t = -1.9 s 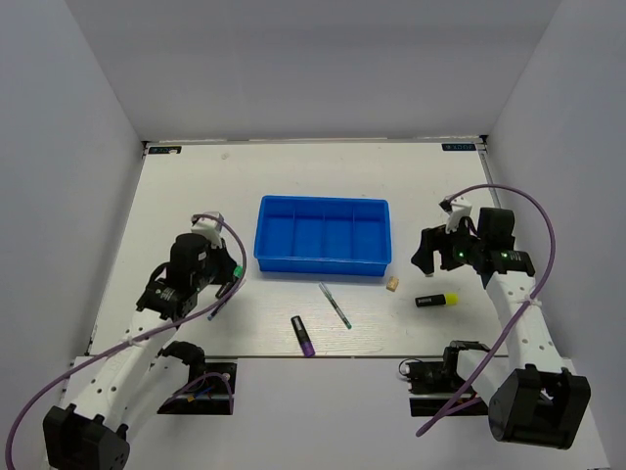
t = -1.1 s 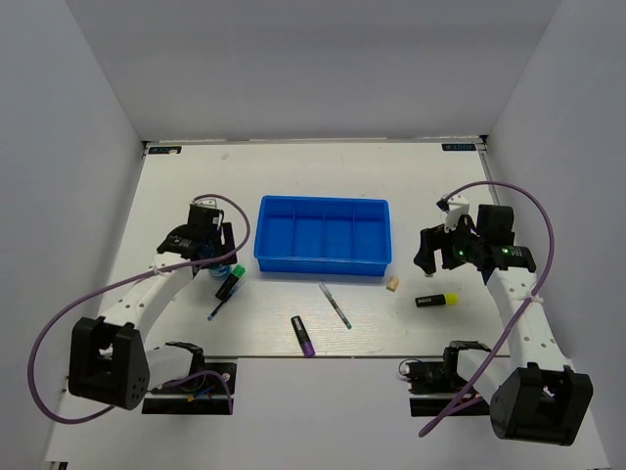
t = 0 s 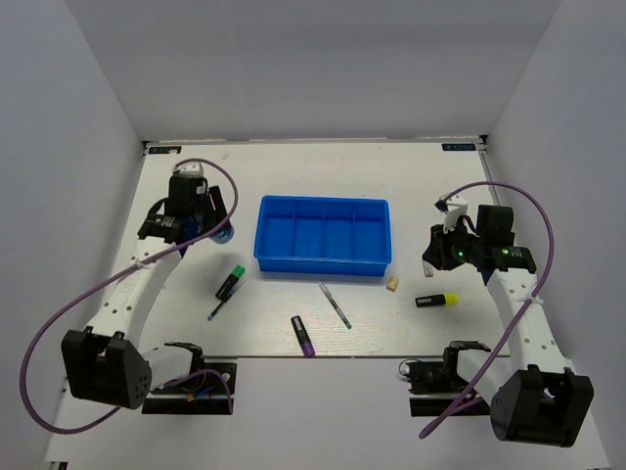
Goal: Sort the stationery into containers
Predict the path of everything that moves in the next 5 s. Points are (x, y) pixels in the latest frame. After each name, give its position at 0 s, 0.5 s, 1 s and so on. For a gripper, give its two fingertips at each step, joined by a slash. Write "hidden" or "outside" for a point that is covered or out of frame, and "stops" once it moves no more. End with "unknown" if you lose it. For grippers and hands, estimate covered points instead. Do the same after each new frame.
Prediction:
small round blue jar: (222, 232) (262, 221) (277, 224) (278, 228) (276, 234) stops
robot's left gripper: (201, 228)/(226, 222) (254, 210)/(278, 208) (262, 212)/(286, 215) (266, 217)/(290, 224) (263, 225)/(286, 232) (264, 228)/(289, 236) (271, 220)/(280, 223) (213, 270)/(232, 271) (222, 275)/(238, 275) (223, 275)/(236, 275) (216, 275)/(229, 274)
robot's right gripper: (424, 256)/(428, 254) (423, 256)/(428, 253) (422, 256)/(429, 253) (422, 257)/(430, 253) (421, 257)/(430, 253) (420, 257)/(432, 252) (413, 260)/(438, 249) (411, 262)/(423, 255) (414, 260)/(415, 259) stops

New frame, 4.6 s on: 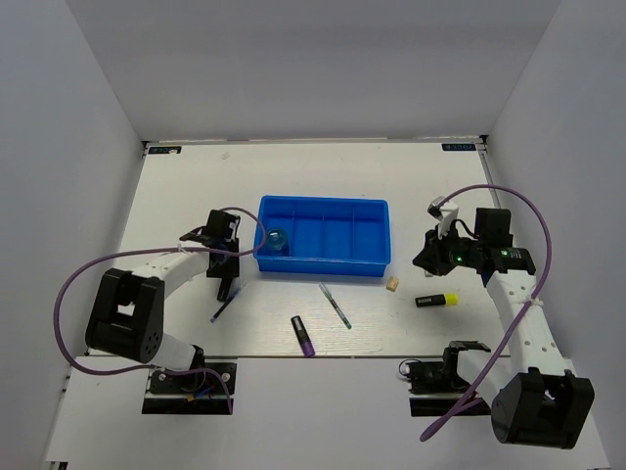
green-capped black highlighter: (227, 282) (222, 281) (239, 265) (267, 236) (303, 231) (300, 240) stops
robot's left gripper: (222, 275)/(233, 275) (216, 275)/(228, 274) (211, 274)/(221, 273) (261, 223)/(271, 223) (304, 220)/(314, 220) (306, 218)/(319, 219) (215, 256)/(248, 259) (185, 288)/(219, 289) (181, 286)/(215, 286) stops
robot's right gripper: (414, 260)/(415, 259) (414, 260)/(416, 258) (409, 263)/(420, 255) (413, 260)/(414, 259) (407, 264)/(421, 254) (391, 271)/(399, 263) (325, 301)/(331, 291) (296, 321)/(309, 308) (293, 331)/(305, 319) (297, 330)/(304, 324) (299, 324)/(304, 318)

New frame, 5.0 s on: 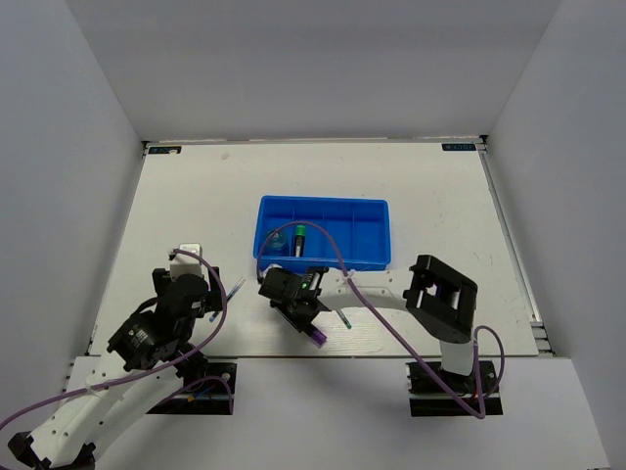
purple-capped black highlighter: (309, 330) hidden hidden hidden (316, 232) stops
blue pen: (227, 301) (227, 301) (227, 301) (227, 301) (227, 301) (227, 301) (228, 296) (257, 254) (333, 226) (342, 236) (346, 241)
robot's left gripper: (180, 286)/(214, 286) (180, 286)/(213, 286) (182, 287)/(215, 287) (202, 290)/(232, 296) (221, 294)/(237, 296) (225, 296)/(233, 297) (225, 296)/(226, 296) (267, 241)/(268, 241) (336, 215)/(338, 215) (330, 216)/(347, 216) (267, 227)/(295, 233)
robot's right gripper: (299, 324)/(304, 318) (288, 240)/(294, 235) (297, 210)/(304, 207) (297, 219)/(313, 213) (325, 220)/(325, 220) (340, 245)/(340, 245) (347, 243)/(358, 236) (365, 234)/(368, 232) (379, 246)/(379, 246) (374, 266)/(377, 262) (351, 303)/(352, 299)

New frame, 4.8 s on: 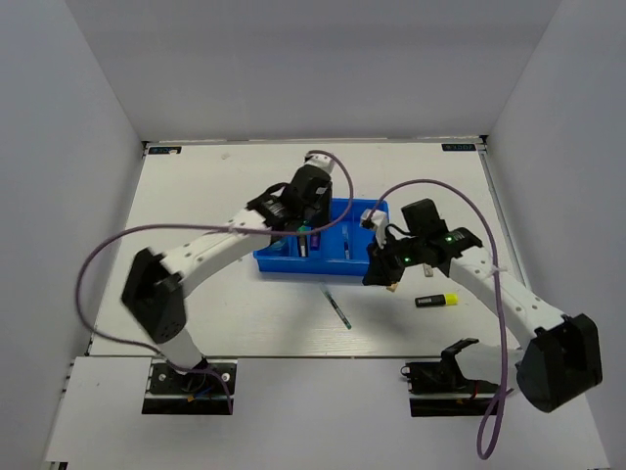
green pen: (335, 305) (335, 305) (336, 304) (336, 306) (320, 279) (327, 243) (340, 223) (337, 236) stops
robot's left gripper: (329, 214)/(329, 214) (213, 265)/(245, 269) (197, 280)/(229, 283) stops
robot's right gripper: (362, 281)/(364, 279) (344, 317)/(346, 311) (336, 309)/(341, 300) (336, 307)/(336, 307) (325, 295)/(325, 295) (337, 228)/(337, 228) (336, 219)/(336, 219) (332, 226)/(343, 222) (389, 253)/(394, 242) (420, 306)/(421, 285) (426, 307)/(427, 287)

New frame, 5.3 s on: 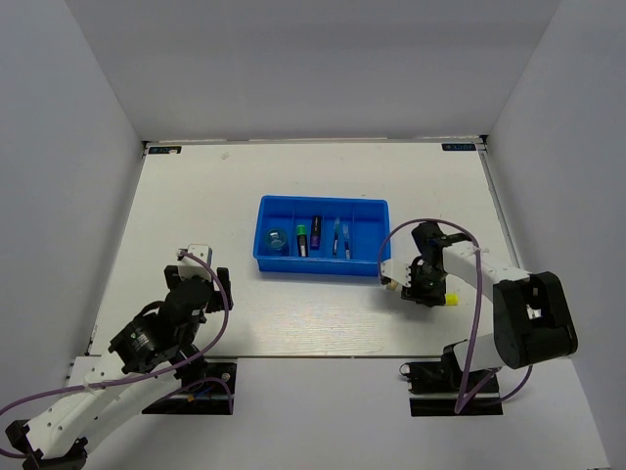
yellow-capped black highlighter: (436, 300) (422, 294) (349, 230) (305, 216) (306, 227) (307, 235) stops
gray-white rectangular eraser: hidden hidden (427, 266) (427, 266) (427, 266) (427, 266) (427, 266) (427, 266) (423, 257) (401, 234) (374, 233)
robot's left gripper: (196, 279)/(227, 281) (196, 279)/(227, 281) (196, 279)/(228, 281) (195, 279)/(227, 282) (196, 280)/(228, 282) (215, 282)/(215, 282) (206, 282)/(236, 287) (208, 282)/(238, 288) (208, 283)/(238, 288) (209, 283)/(239, 289) (251, 292)/(256, 294)
robot's right gripper: (429, 305)/(429, 291) (422, 305)/(421, 298) (338, 224)/(340, 219) (296, 206)/(300, 205) (294, 207)/(305, 204) (356, 195)/(356, 195) (428, 257)/(435, 255) (423, 268)/(434, 265) (430, 268)/(430, 268) (399, 224)/(401, 224) (368, 229)/(379, 229)

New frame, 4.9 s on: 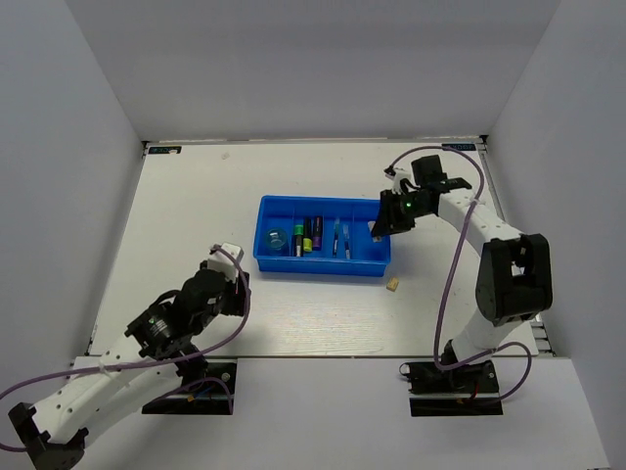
robot's left gripper: (229, 284)/(249, 291) (305, 287)/(308, 289) (346, 278)/(353, 285) (380, 288)/(399, 303) (383, 286)/(401, 295) (379, 281)/(396, 288) (390, 281)/(397, 283) (390, 293)/(397, 296) (379, 245)/(386, 248) (368, 223)/(381, 227) (361, 234)/(361, 234)
robot's right gripper: (372, 234)/(378, 234) (370, 225)/(381, 224) (398, 224)/(398, 224) (452, 226)/(452, 226) (460, 226)/(460, 226) (460, 225)/(460, 225) (459, 226)/(459, 226) (460, 226)/(460, 226) (451, 230)/(451, 230) (446, 230)/(446, 230) (431, 229)/(459, 232)

